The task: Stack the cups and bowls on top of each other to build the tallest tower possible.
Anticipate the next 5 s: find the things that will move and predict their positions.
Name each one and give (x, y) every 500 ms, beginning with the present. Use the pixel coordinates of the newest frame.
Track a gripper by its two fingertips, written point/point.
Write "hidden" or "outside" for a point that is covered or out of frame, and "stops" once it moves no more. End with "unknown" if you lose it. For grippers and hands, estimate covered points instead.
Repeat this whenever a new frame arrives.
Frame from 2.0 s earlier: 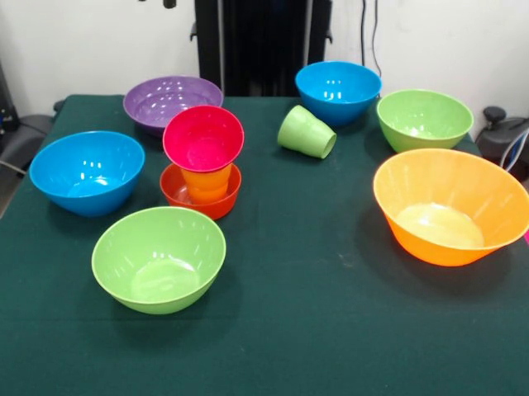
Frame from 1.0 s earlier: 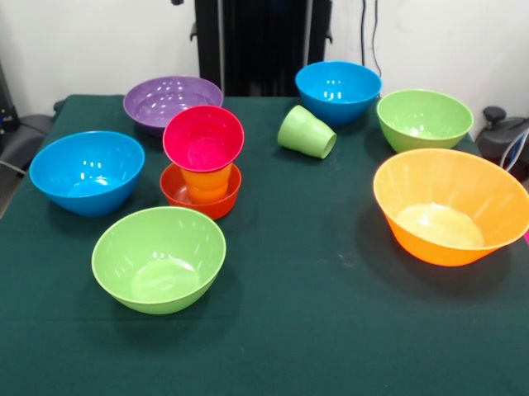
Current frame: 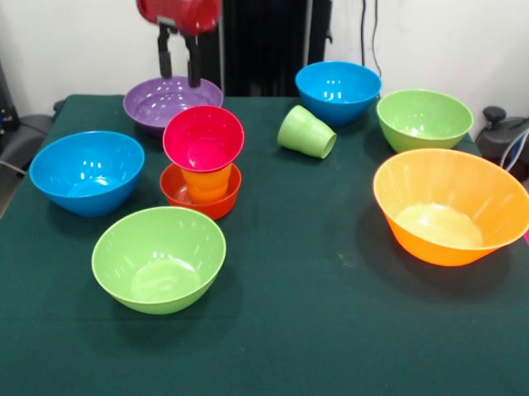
gripper: (193, 80)/(172, 73) (207, 112)/(188, 104) (221, 94)/(201, 85) (230, 54)/(209, 43) (225, 49)/(207, 37) (227, 57)/(210, 45) (236, 71)/(220, 59) (245, 92)/(230, 79) (246, 95)/(231, 82) (249, 101)/(234, 90) (248, 125)/(234, 114)

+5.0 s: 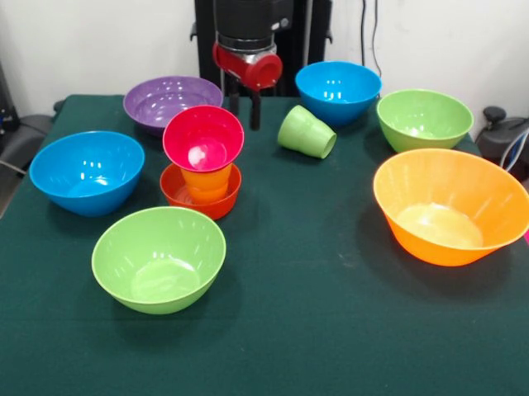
gripper: (251, 127)/(237, 116) (276, 129)/(261, 119) (287, 130)/(272, 119) (294, 121)/(279, 110) (292, 89)/(278, 77) (260, 79)/(247, 66) (212, 85)/(201, 73) (216, 96)/(204, 84) (228, 97)/(215, 86) (233, 98)/(220, 88) (238, 107)/(223, 98)

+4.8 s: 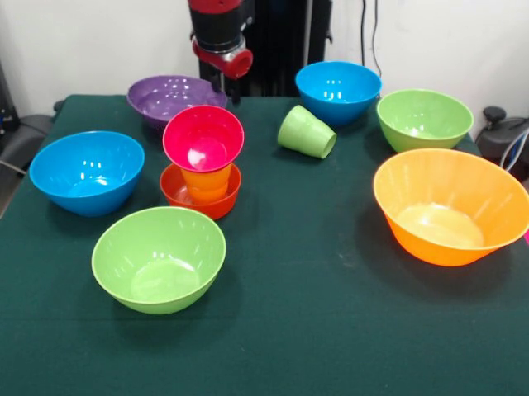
purple bowl: (176, 102) (184, 93) (183, 84) (177, 80) (164, 82) (158, 89) (159, 93) (160, 94) (160, 93) (157, 91) (153, 88)
gripper: (237, 103)/(223, 93) (239, 111)/(224, 103) (239, 116)/(224, 110) (219, 118)/(217, 118) (200, 118)/(200, 118) (198, 120)/(181, 112) (195, 122)/(178, 114) (196, 122)/(179, 114) (213, 122)/(196, 114) (204, 118)/(197, 114) (195, 115)/(191, 112)

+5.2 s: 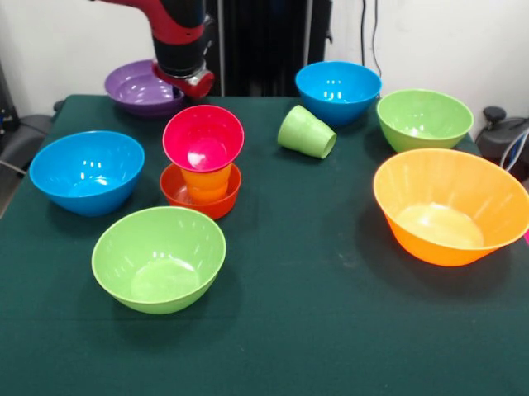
purple bowl: (152, 87) (148, 82) (121, 71) (99, 76) (94, 71) (106, 54) (102, 31) (103, 27) (122, 47) (145, 72) (145, 49)
gripper: (192, 114)/(188, 112) (173, 101)/(172, 100) (160, 80)/(160, 80) (139, 85)/(139, 85) (133, 85)/(133, 85) (144, 66)/(144, 66) (141, 41)/(141, 41) (143, 35)/(143, 35) (162, 50)/(162, 50) (193, 76)/(193, 76) (204, 51)/(204, 51)

